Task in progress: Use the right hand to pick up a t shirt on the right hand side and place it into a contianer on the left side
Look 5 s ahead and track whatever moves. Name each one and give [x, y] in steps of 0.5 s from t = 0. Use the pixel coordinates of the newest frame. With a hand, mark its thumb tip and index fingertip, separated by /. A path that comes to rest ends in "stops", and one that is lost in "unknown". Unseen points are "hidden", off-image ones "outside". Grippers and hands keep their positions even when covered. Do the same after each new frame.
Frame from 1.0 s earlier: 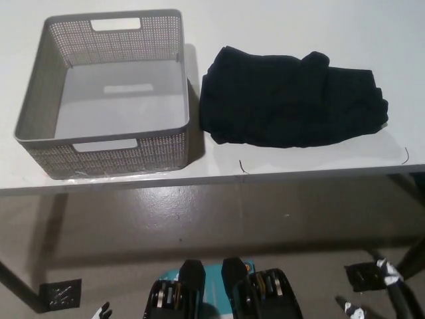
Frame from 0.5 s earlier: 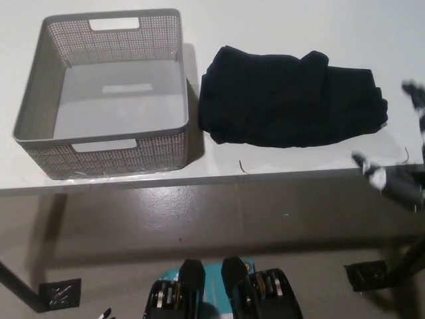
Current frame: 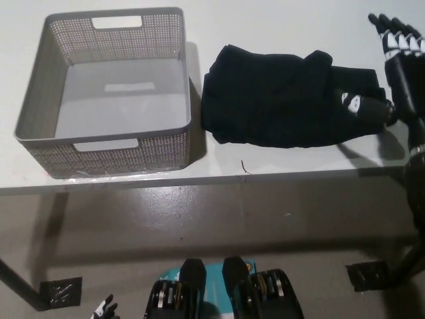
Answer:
black t-shirt: [288, 100] [288, 100] [288, 100] [288, 100] [288, 100] [286, 100] [290, 100] [294, 109] [306, 106] [313, 74] [236, 35]
right robot hand: [334, 93]/[371, 17] [324, 115]/[347, 45] [312, 135]/[332, 68] [293, 150]/[311, 90] [286, 156]/[309, 98] [284, 150]/[317, 106] [320, 129]/[331, 106] [330, 126]/[339, 104] [350, 101]/[356, 76] [367, 79]/[383, 61] outside
left robot hand: [118, 317]/[112, 296] [119, 317]/[113, 295] [118, 316]/[111, 293] [120, 310]/[113, 286] [120, 313]/[114, 288] [122, 313]/[116, 288] [124, 313]/[119, 287] [127, 314]/[122, 288] [130, 316]/[124, 291] [135, 316]/[130, 290] [143, 313]/[138, 288]

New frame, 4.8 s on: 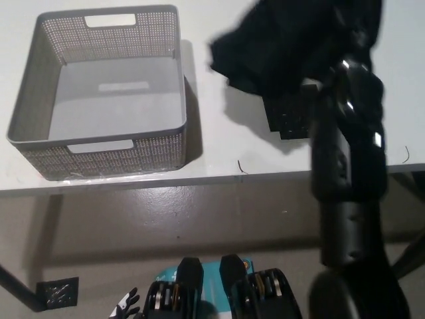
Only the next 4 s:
black t-shirt: [292, 37] [153, 32] [154, 67] [136, 90] [109, 96] [107, 100] [102, 101] stops
right robot hand: outside outside outside [147, 49]/[170, 32] [125, 56]/[159, 23] [188, 80]/[219, 29] [304, 184]/[330, 121] outside outside
left robot hand: [141, 314]/[136, 288] [145, 312]/[141, 286] [149, 315]/[145, 291] [152, 316]/[148, 293] [153, 315]/[149, 291] [150, 314]/[146, 290] [145, 313]/[139, 288] [145, 317]/[140, 296] [144, 318]/[139, 301]

